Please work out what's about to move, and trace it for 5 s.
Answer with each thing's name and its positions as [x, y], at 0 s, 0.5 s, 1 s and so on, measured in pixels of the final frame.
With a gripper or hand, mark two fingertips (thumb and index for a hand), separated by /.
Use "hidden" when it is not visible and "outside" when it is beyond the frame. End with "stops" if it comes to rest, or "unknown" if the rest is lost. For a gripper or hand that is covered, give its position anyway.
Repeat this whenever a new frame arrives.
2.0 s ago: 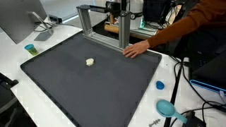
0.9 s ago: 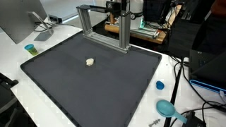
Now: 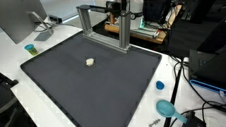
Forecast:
gripper: outside outside outside outside outside/[113, 0] outside/[113, 0] outside/[113, 0] outside/[116, 1] [106, 0]/[118, 2] [106, 1]/[118, 3] [107, 4]/[119, 5]

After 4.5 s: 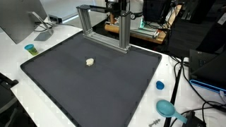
gripper: [106, 1]/[118, 3] [107, 4]/[119, 5] [108, 5]/[118, 7] [107, 5]/[119, 6] [107, 6]/[119, 7] [107, 6]/[119, 7] [107, 6]/[119, 7] [107, 5]/[119, 7] [107, 4]/[119, 5] [107, 5]/[116, 7] [108, 6]/[115, 8]

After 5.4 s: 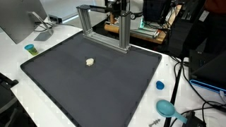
wooden roller with black grip: [113, 22] [113, 22] [112, 22] [107, 23] [97, 27] [94, 29] [93, 32] [86, 45] [82, 52] [79, 50] [84, 48]
gripper: [106, 5]/[115, 8] [108, 6]/[115, 8] [108, 6]/[114, 7] [102, 6]/[108, 7] [90, 6]/[97, 7] [89, 10]/[96, 11] [89, 13]/[96, 15] [80, 32]/[86, 35] [76, 39]/[82, 42] [74, 35]/[79, 38] [80, 34]/[85, 37]

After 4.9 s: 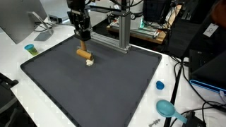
wooden roller with black grip: [83, 47] [87, 52] [87, 53] [88, 53] [87, 53] [87, 53] [87, 53] [89, 51] stops
human hand: outside outside [214, 1]/[209, 1] [207, 1]/[201, 4] [202, 3]/[195, 8] [199, 11]/[192, 12] [200, 13]/[194, 13] outside outside outside outside
gripper: [78, 33]/[84, 36] [83, 39]/[87, 42] [83, 40]/[88, 43] [84, 40]/[89, 43] [82, 41]/[86, 43] [81, 41]/[86, 44] [81, 41]/[86, 44] [82, 41]/[87, 44] [85, 40]/[90, 42] [81, 34]/[86, 36] [84, 40]/[89, 42]

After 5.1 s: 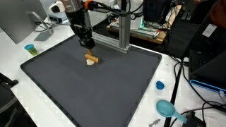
wooden roller with black grip: [90, 53] [87, 54] [85, 56] [84, 55] [83, 55] [84, 55] [86, 53] [88, 51] [86, 46] [81, 35] [90, 43]
human hand: [202, 0]/[197, 2] [198, 2]/[190, 6] [195, 4]/[186, 8] outside outside [208, 1]/[202, 5] [210, 2]/[201, 8] [209, 2]/[201, 7] outside outside outside
gripper: [83, 42]/[89, 44] [81, 43]/[86, 45] [78, 45]/[82, 48] [71, 46]/[74, 49] [73, 41]/[77, 44] [77, 43]/[83, 46] [80, 43]/[86, 45] [82, 41]/[88, 44] [77, 36]/[83, 37] [73, 23]/[82, 23] [83, 36]/[91, 34]

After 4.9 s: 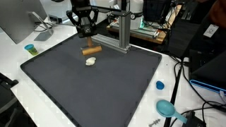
wooden roller with black grip: [90, 42] [90, 46] [86, 49] [89, 52] [88, 56] [88, 56] [86, 57] [84, 55] [89, 56] [95, 56] [99, 56]
gripper: [83, 32]/[91, 30] [84, 38]/[91, 36] [80, 40]/[88, 38] [85, 44]/[91, 41] [86, 49]/[91, 45] [88, 50]/[92, 46] [86, 51]/[91, 47] [83, 48]/[88, 45] [91, 46]/[96, 43] [94, 48]/[98, 44] [100, 50]/[104, 45]

